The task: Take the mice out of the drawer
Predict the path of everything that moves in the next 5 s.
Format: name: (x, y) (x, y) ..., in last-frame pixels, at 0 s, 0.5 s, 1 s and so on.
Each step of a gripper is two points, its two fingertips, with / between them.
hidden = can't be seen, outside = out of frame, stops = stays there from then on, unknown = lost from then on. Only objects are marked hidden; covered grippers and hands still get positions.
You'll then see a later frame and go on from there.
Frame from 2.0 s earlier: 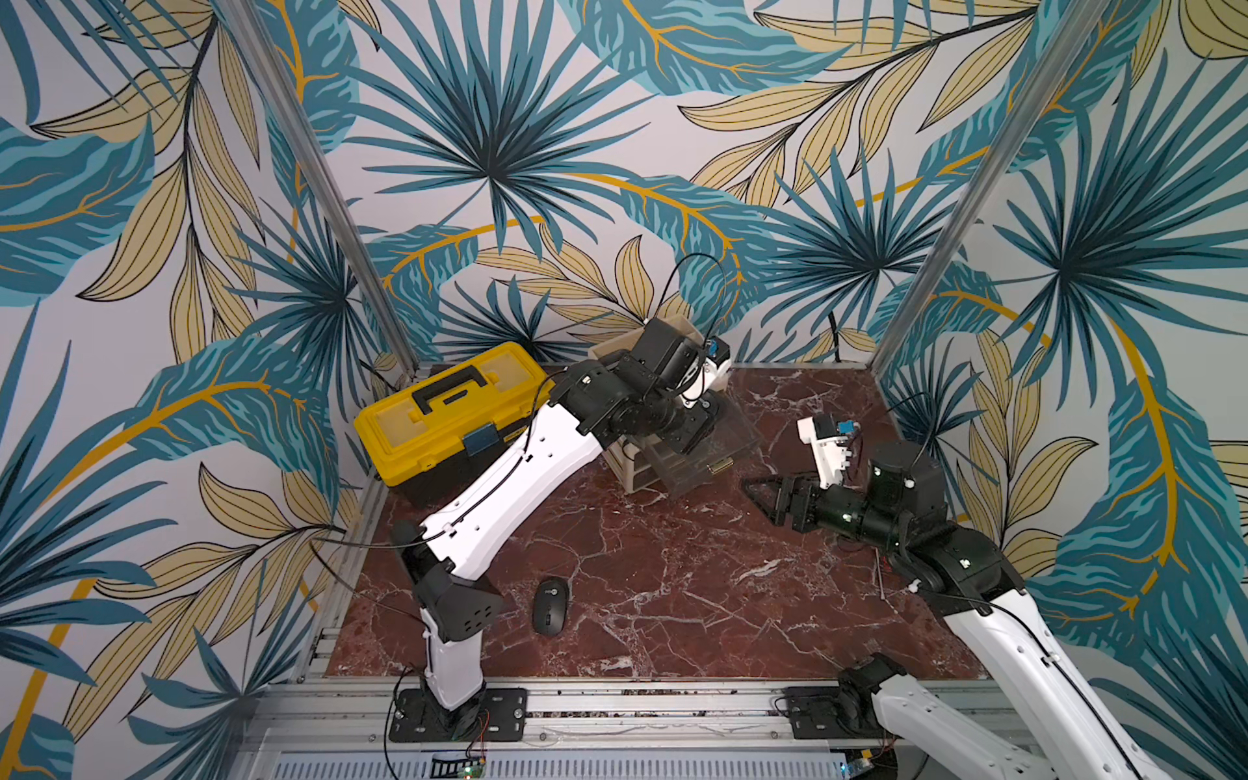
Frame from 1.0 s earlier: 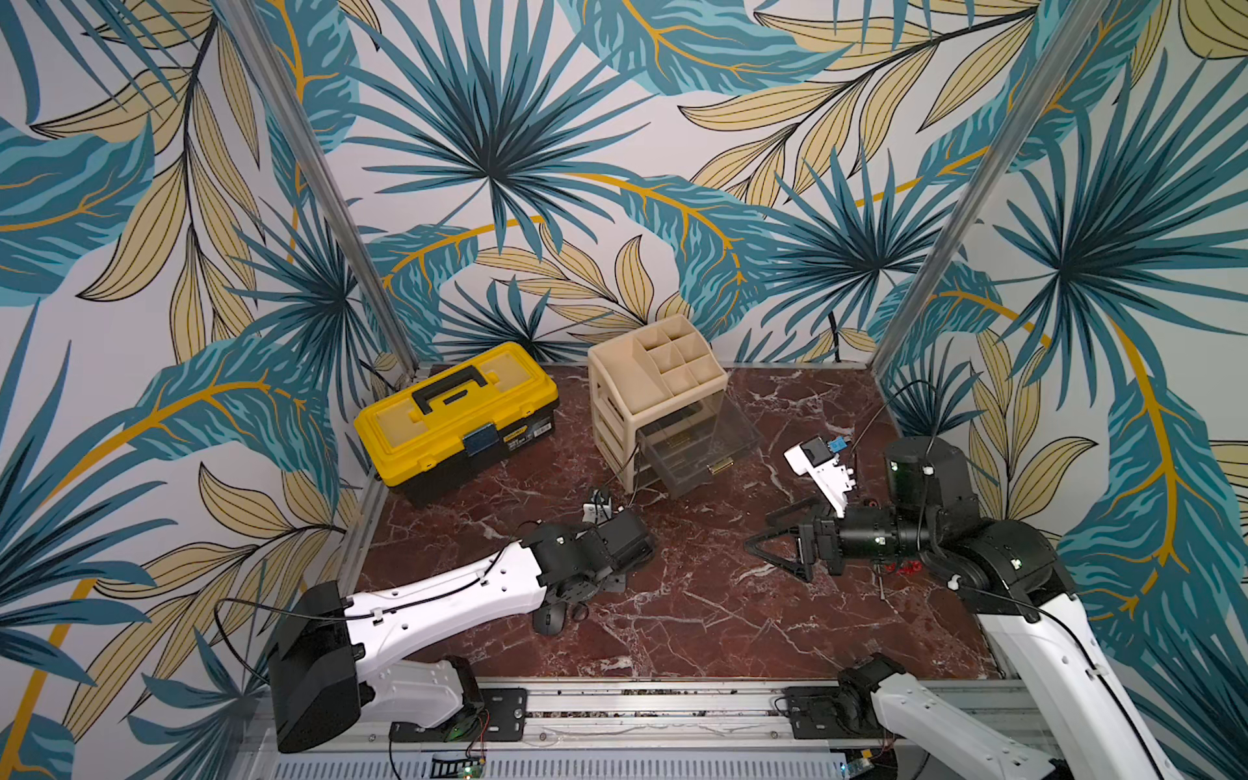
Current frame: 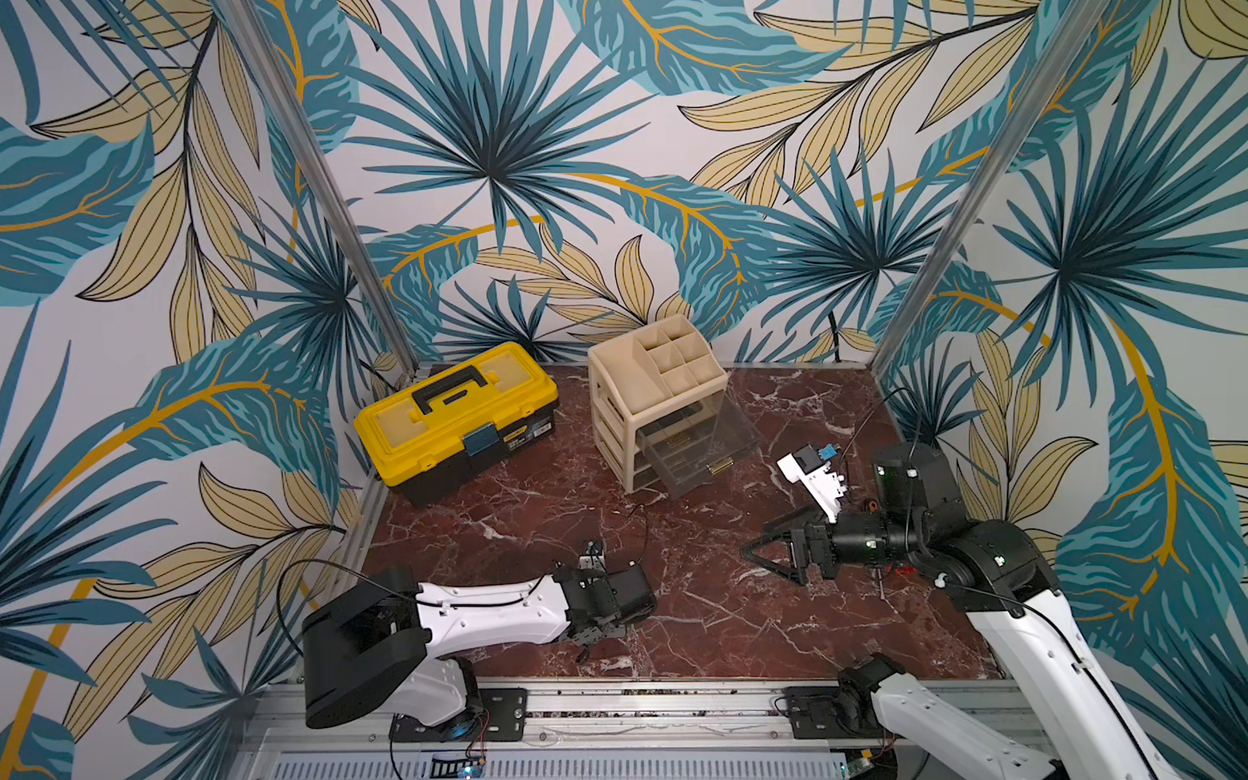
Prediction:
translucent gray drawer: (696, 445) (696, 445) (696, 445) (696, 445) (696, 445) (691, 441) (679, 431) (666, 418) stops
robot's left gripper: (581, 615)/(613, 614) (581, 616)/(617, 615) (579, 601)/(629, 601) (590, 501)/(628, 498) (554, 384)/(603, 374) (577, 345)/(614, 335) (602, 341)/(631, 331) (613, 347)/(640, 338) stops
robot's right gripper: (742, 551)/(763, 530) (742, 550)/(764, 529) (738, 540)/(761, 522) (750, 481)/(774, 490) (739, 471)/(740, 471) (728, 468)/(728, 468) (713, 448)/(713, 449) (686, 429)/(687, 429) (677, 424)/(678, 424) (699, 437)/(704, 445) (693, 438)/(695, 446)

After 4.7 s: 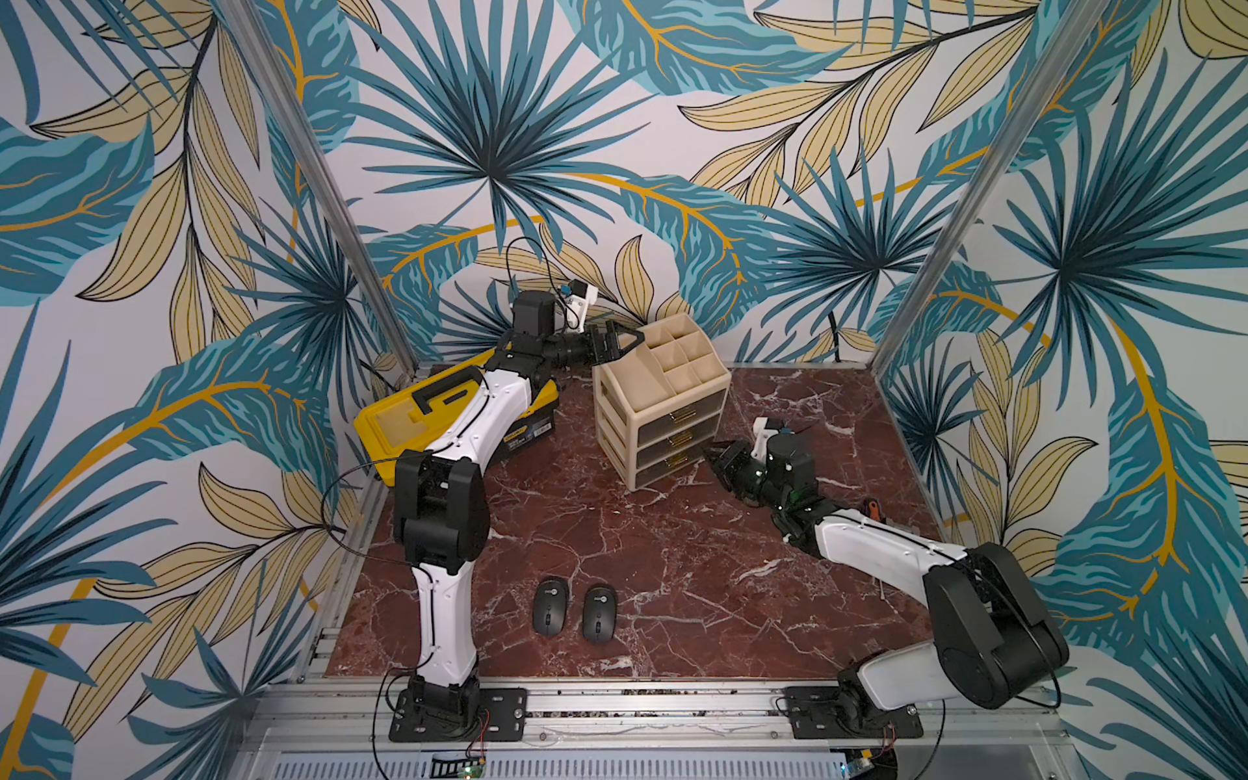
translucent gray drawer: (663, 439) (663, 439) (663, 439) (663, 439) (663, 439) (662, 438) (661, 436) (663, 437) (671, 447) (683, 456) (694, 466)
robot's right gripper: (701, 444)/(705, 452) (689, 436)/(691, 444) (685, 429)/(687, 437) (685, 431)/(687, 439) (685, 433)/(686, 442) (682, 432)/(683, 440) (681, 428)/(681, 433) (684, 430)/(684, 434) (694, 444)/(694, 448) (711, 468)/(711, 472) (718, 483)/(718, 487)

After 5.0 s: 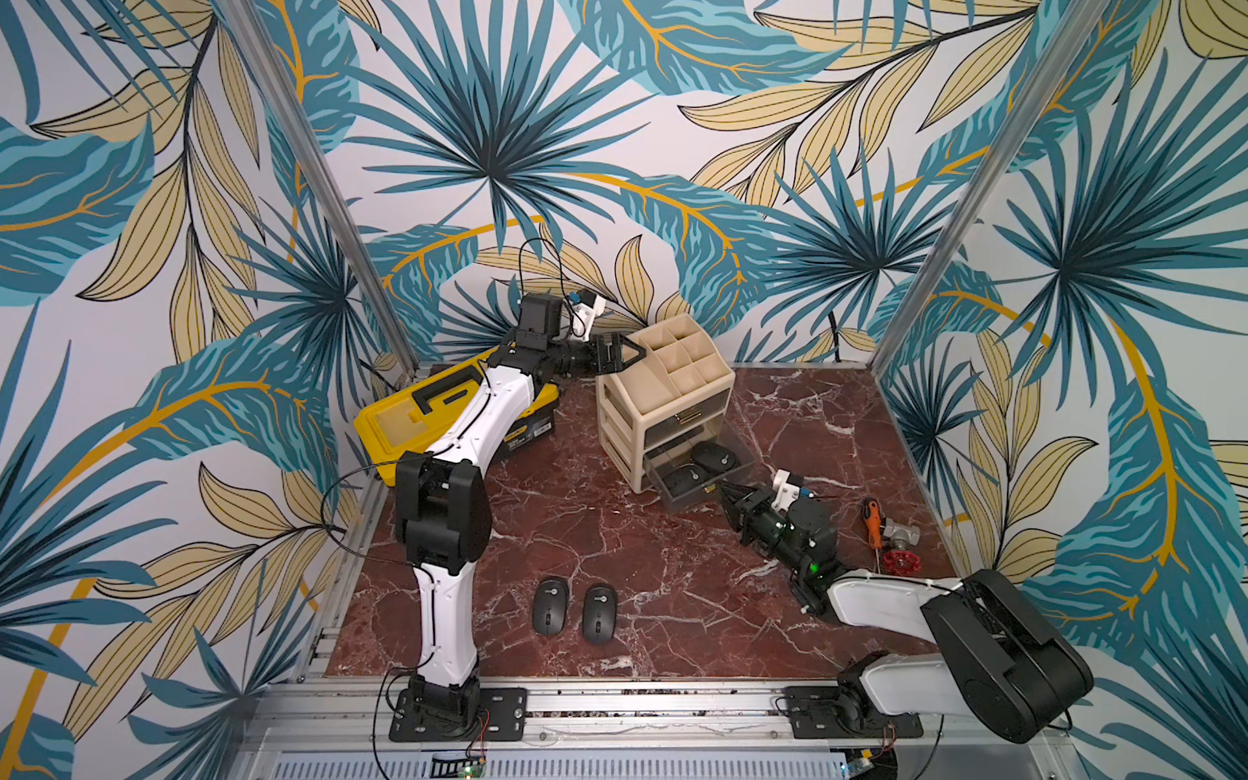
robot's left gripper: (616, 358)/(645, 352) (616, 363)/(645, 357) (612, 354)/(644, 350) (589, 322)/(629, 326) (663, 355)/(704, 386) (695, 426)/(724, 455) (695, 441)/(720, 468) (695, 446)/(720, 474) (693, 449)/(717, 476) (693, 462)/(716, 487) (688, 472)/(710, 498)
robot's right gripper: (718, 483)/(718, 487) (729, 486)/(729, 490) (731, 488)/(731, 492) (733, 494)/(738, 511) (754, 489)/(779, 510) (757, 532)/(764, 540) (738, 520)/(738, 521) (724, 502)/(724, 503) (724, 493)/(724, 493) stops

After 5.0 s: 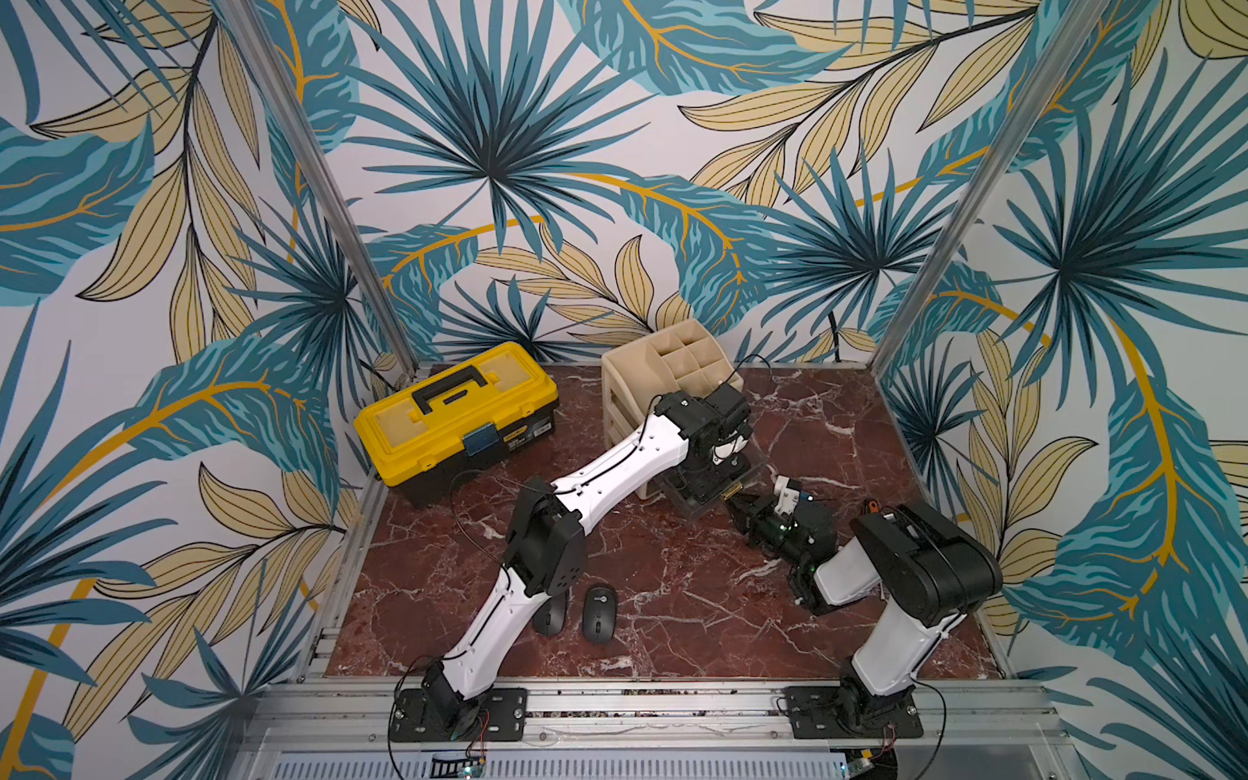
robot's left gripper: (688, 472)/(710, 498) (688, 476)/(712, 501) (691, 476)/(713, 499) (679, 470)/(708, 501) (685, 476)/(707, 499) (689, 469)/(711, 492) (690, 462)/(714, 485) (647, 474)/(682, 488) (635, 545)/(671, 550) (635, 590)/(669, 588) (626, 615)/(660, 612)
robot's right gripper: (723, 492)/(723, 492) (723, 494)/(723, 495) (723, 495)/(723, 495) (723, 494)/(723, 495) (722, 494)/(722, 494) (727, 492)/(727, 492) (745, 489)/(745, 489) (755, 490)/(756, 491) (750, 512)/(779, 514) (760, 537)/(792, 532) (762, 539)/(794, 534)

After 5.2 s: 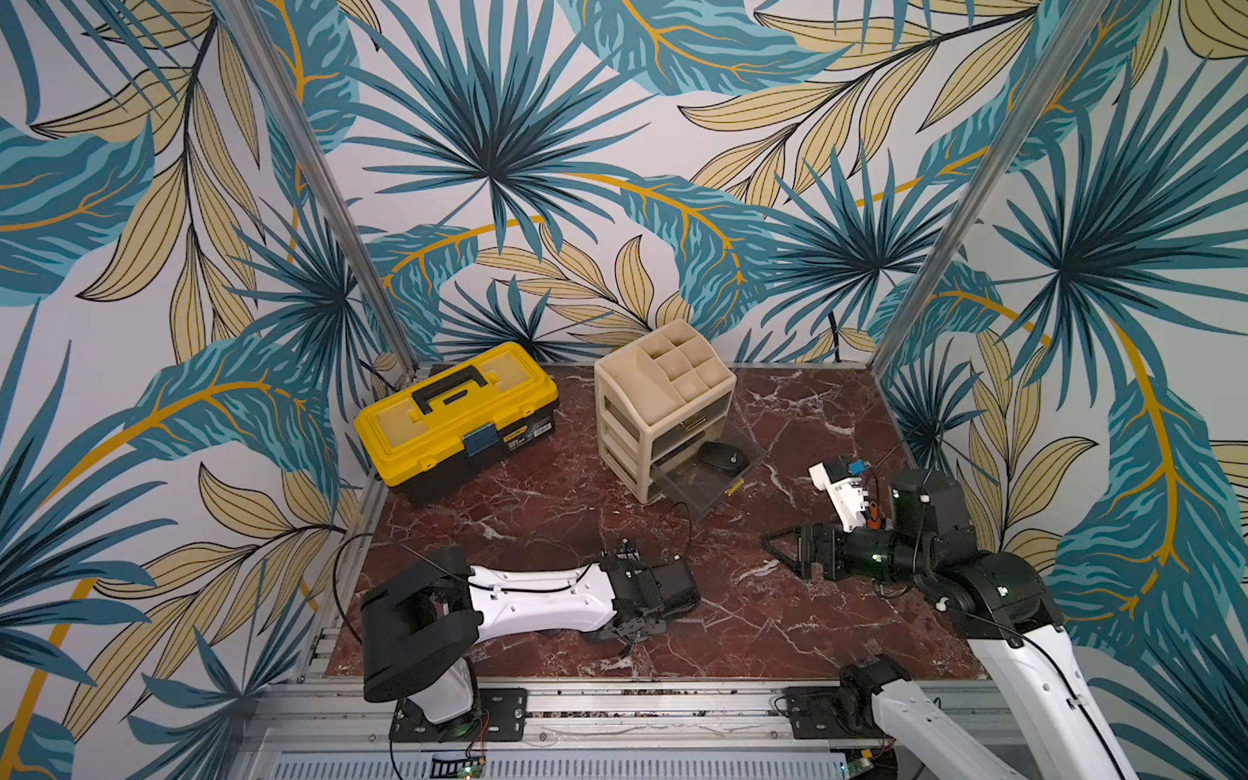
robot's left gripper: (617, 619)/(651, 616) (601, 620)/(634, 617) (592, 620)/(633, 617) (613, 594)/(657, 594) (648, 514)/(693, 526) (637, 459)/(678, 469) (624, 437)/(664, 443) stops
robot's right gripper: (761, 541)/(793, 535) (760, 540)/(792, 535) (759, 541)/(792, 536) (759, 537)/(791, 533) (761, 508)/(791, 518) (753, 466)/(754, 467) (730, 440)/(730, 440) (723, 429)/(724, 429) (721, 437)/(721, 437) (716, 439)/(717, 439) (712, 447)/(712, 447)

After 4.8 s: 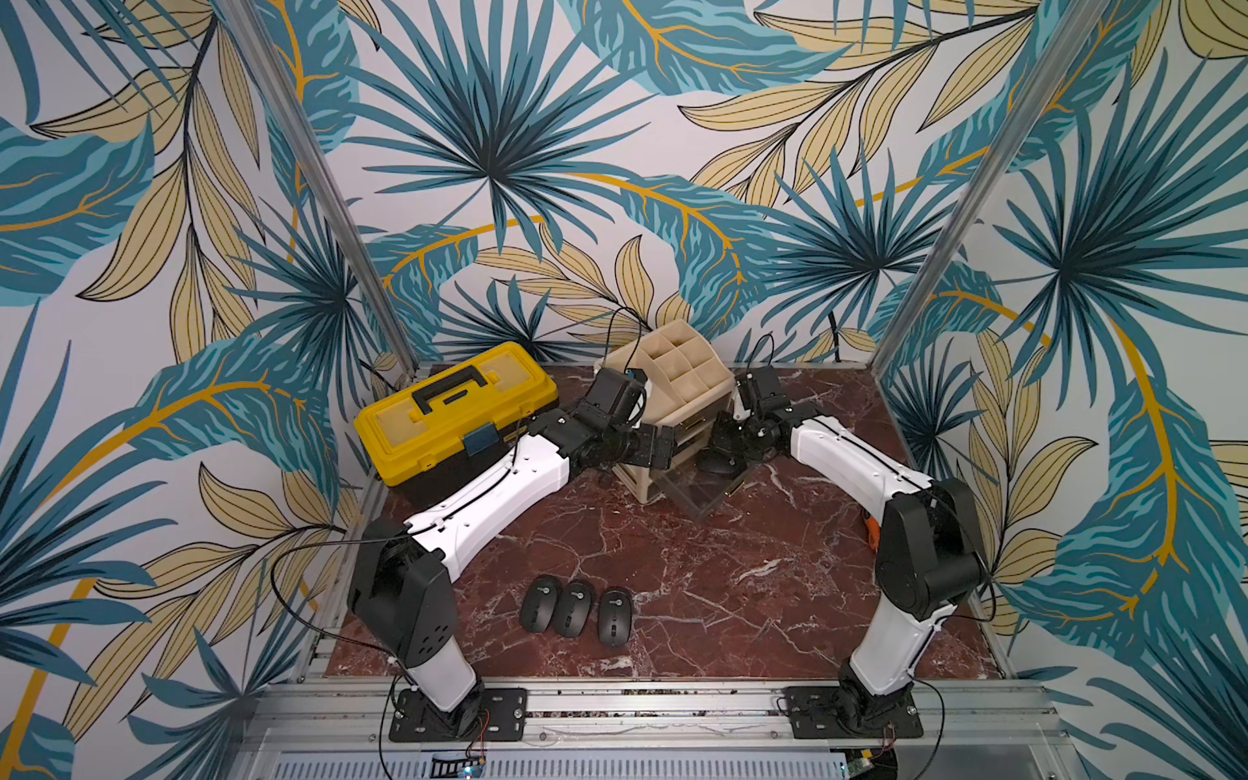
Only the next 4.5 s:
robot's left gripper: (625, 439)/(673, 446) (624, 440)/(673, 447) (624, 441)/(672, 447) (625, 441)/(673, 447) (627, 442)/(674, 448) (628, 442)/(675, 448) (628, 442)/(675, 448) (617, 438)/(665, 446) (659, 459)/(674, 467) (693, 456)/(715, 475)
robot's right gripper: (713, 443)/(714, 443) (708, 452)/(709, 452) (713, 453)/(713, 453) (718, 444)/(718, 445) (714, 453)/(715, 454) (710, 456)/(710, 457) (706, 461)/(707, 461) (723, 443)/(723, 444) (755, 472)/(760, 474) (736, 512)/(748, 515)

